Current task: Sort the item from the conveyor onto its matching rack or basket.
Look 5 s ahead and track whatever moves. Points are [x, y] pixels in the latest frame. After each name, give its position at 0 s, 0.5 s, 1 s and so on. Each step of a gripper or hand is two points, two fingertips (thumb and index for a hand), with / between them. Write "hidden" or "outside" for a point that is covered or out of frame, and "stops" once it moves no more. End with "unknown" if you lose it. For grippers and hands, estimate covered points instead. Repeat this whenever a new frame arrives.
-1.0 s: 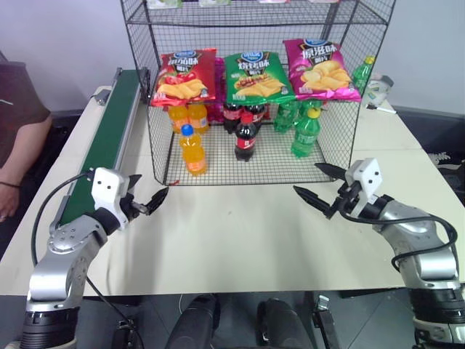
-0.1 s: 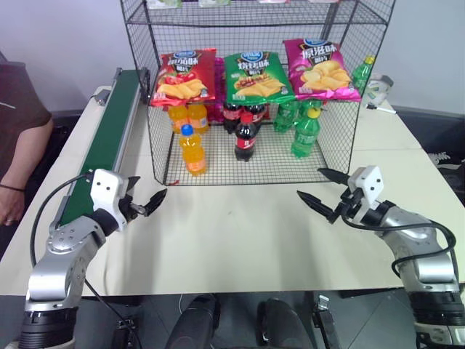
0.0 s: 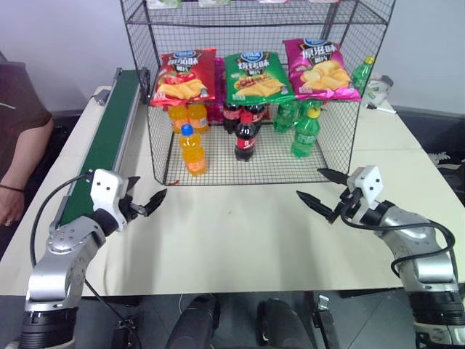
orange soda bottle with blue cap: [193, 151] [193, 151] [193, 151] [102, 108] [103, 60] [104, 67] [103, 79] [101, 91] [92, 107] [84, 126] [74, 146]
left gripper: [140, 177]/[167, 189] [135, 180]/[163, 190] [121, 179]/[150, 187] [89, 169]/[123, 172] [60, 167]/[98, 168] [57, 167]/[95, 167] [55, 167]/[93, 168] [53, 167]/[92, 168] [53, 167]/[91, 168] [46, 167]/[86, 165] [40, 166]/[80, 163]
right gripper: [296, 190]/[317, 169] [294, 189]/[315, 167] [287, 188]/[307, 164] [254, 188]/[273, 160] [226, 195]/[246, 164] stops
human hand: [17, 220]/[7, 225] [66, 120]/[68, 133] [185, 133]/[198, 145] [76, 71]/[97, 67] [82, 37]/[95, 37] outside outside outside outside outside outside

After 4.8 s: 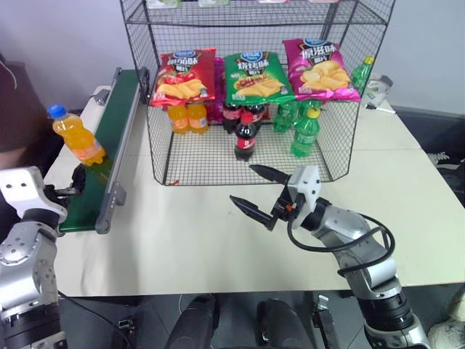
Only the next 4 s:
orange soda bottle with blue cap: [78, 137] [67, 159] [60, 179] [115, 165] [170, 152] [194, 147] stops
left gripper: [41, 167]/[82, 164] [38, 165]/[78, 162] [39, 167]/[71, 164] [95, 154]/[125, 152] [151, 141]/[180, 141] [176, 136]/[203, 137] [170, 134]/[201, 134] [164, 131]/[200, 133] [164, 129]/[201, 132]
right gripper: [230, 196]/[249, 166] [229, 196]/[248, 166] [229, 195]/[248, 165] [240, 185]/[262, 157] [251, 176]/[275, 149] [256, 171]/[282, 144] [258, 170]/[284, 144] [258, 170]/[283, 142] [257, 169]/[282, 140]

